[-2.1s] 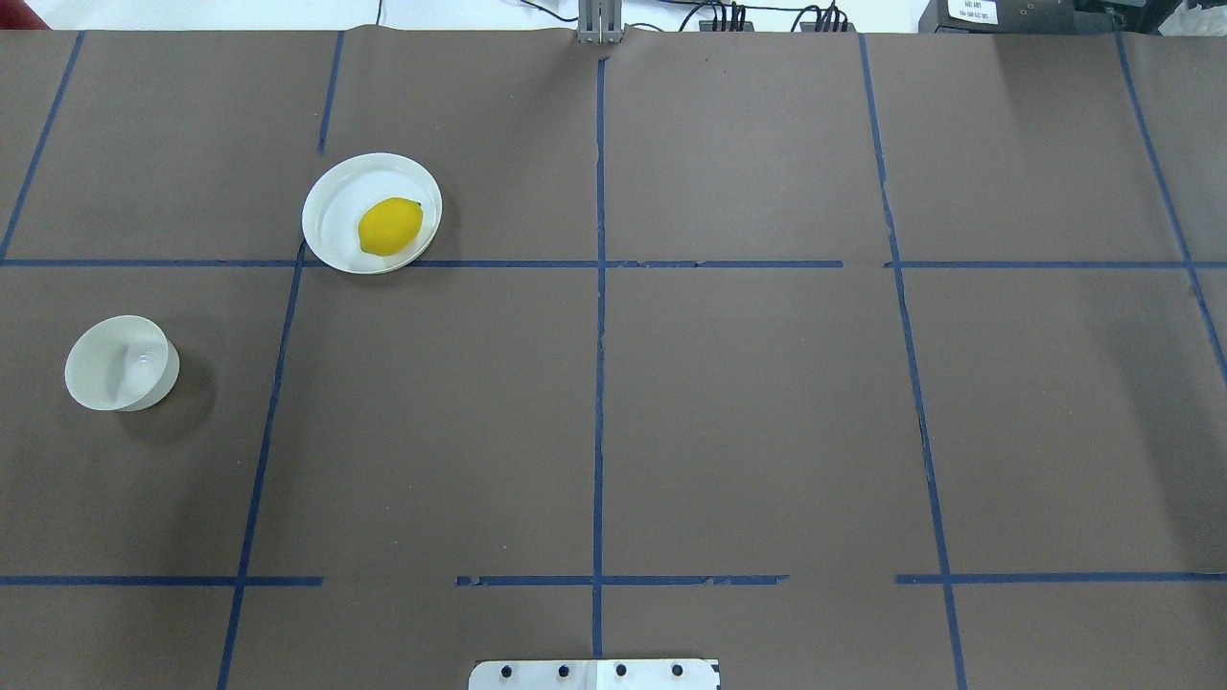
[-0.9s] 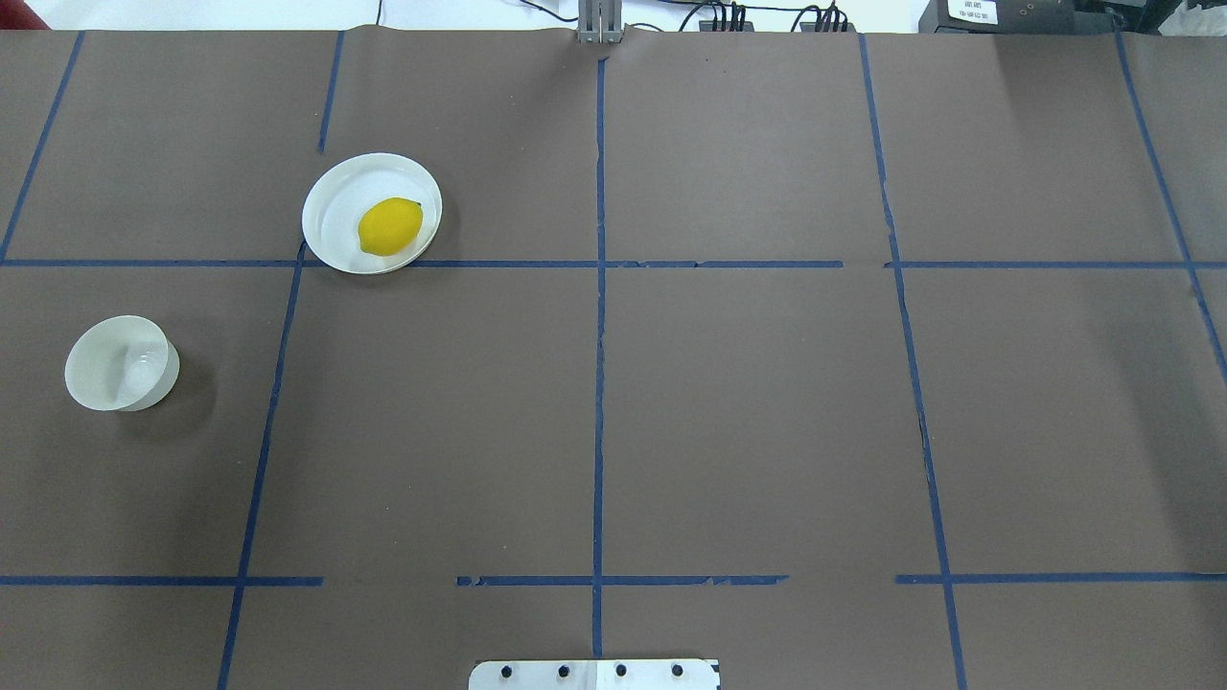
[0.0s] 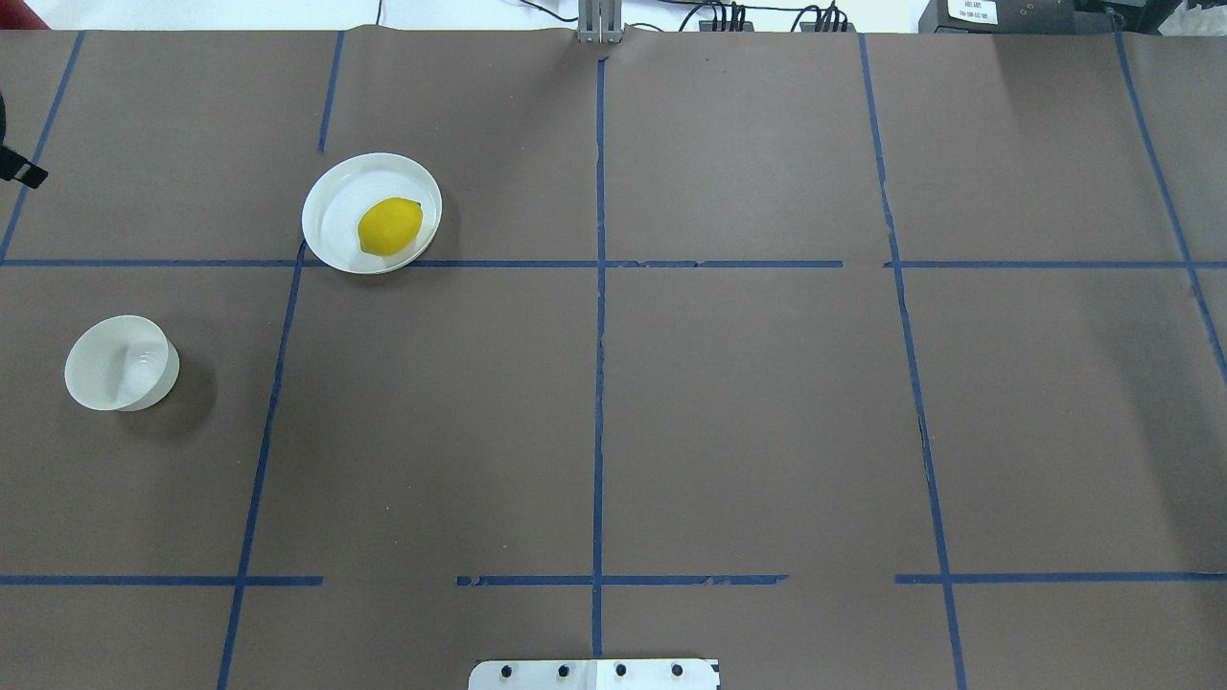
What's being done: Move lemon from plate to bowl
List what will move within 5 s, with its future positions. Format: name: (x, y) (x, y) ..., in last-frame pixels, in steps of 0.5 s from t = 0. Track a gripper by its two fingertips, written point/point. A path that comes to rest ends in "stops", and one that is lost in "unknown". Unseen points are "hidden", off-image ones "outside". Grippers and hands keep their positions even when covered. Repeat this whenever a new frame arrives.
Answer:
yellow lemon: (389, 226) (389, 226) (389, 226) (389, 226) (389, 226) (391, 228) (375, 213) (340, 184) (291, 161) (183, 233) (119, 289)
robot's left gripper: outside/(38, 183) (168, 164)/(226, 201) (295, 186)/(352, 218) (344, 189)/(398, 216) (357, 200)/(411, 226) (367, 219)/(420, 245) (372, 220)/(410, 239) (322, 178)/(365, 190) (274, 167)/(324, 162) (182, 222)/(233, 212) (69, 304)/(124, 298)

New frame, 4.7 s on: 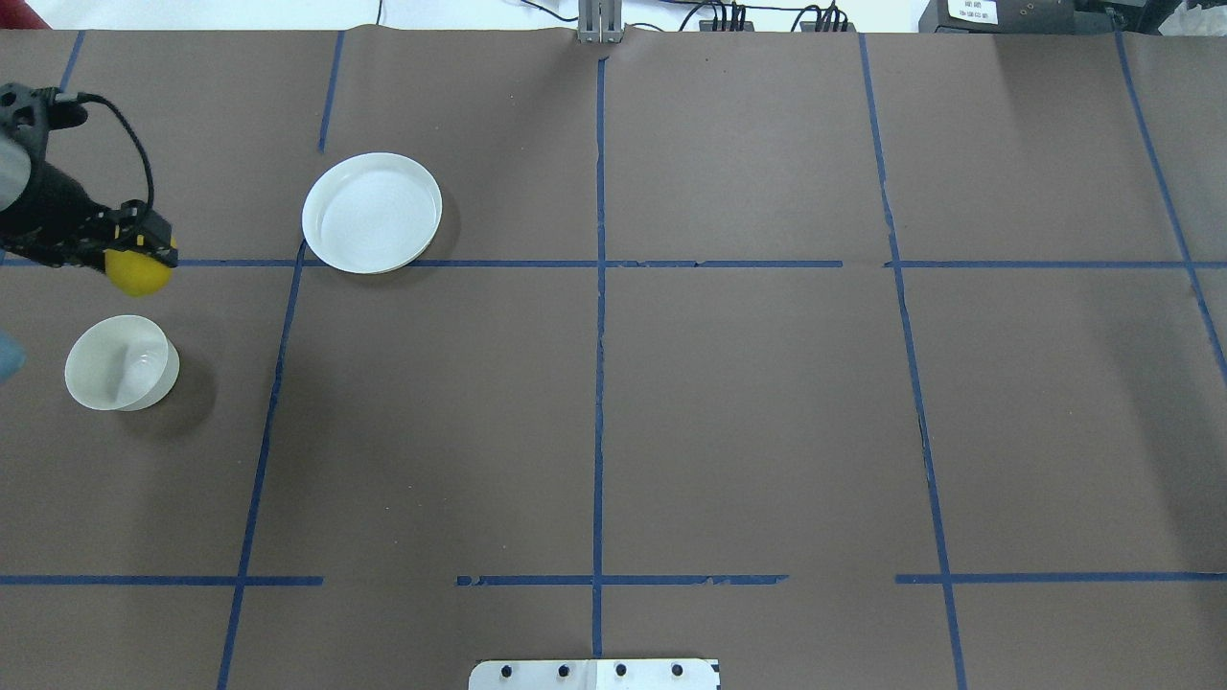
yellow lemon: (136, 264) (107, 308) (86, 339) (107, 358) (104, 366) stops
robot's left gripper: (127, 264)/(181, 255) (54, 323)/(108, 318) (78, 357)/(131, 353) (90, 362)/(144, 358) (76, 354)/(148, 352) outside/(31, 301) outside outside outside outside outside

